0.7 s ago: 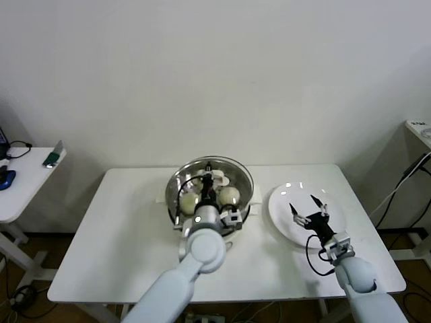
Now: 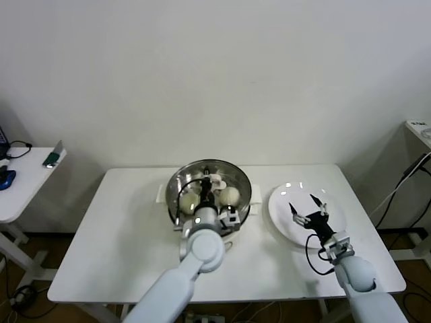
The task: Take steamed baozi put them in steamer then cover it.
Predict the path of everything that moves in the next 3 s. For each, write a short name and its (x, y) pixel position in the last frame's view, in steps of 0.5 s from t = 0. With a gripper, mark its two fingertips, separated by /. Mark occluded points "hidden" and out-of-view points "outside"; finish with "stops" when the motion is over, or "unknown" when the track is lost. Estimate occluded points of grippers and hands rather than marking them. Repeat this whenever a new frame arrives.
robot's left gripper: (206, 166)/(206, 168) (209, 166)/(209, 168) (209, 166)/(209, 170) (199, 162)/(202, 179) (181, 163)/(190, 184) (130, 176)/(153, 192) (96, 203)/(129, 208)
robot's right gripper: (311, 196)/(290, 204) (311, 197)/(290, 205) (313, 197)/(291, 205) (316, 198)/(294, 206) (319, 198)/(297, 206) stops

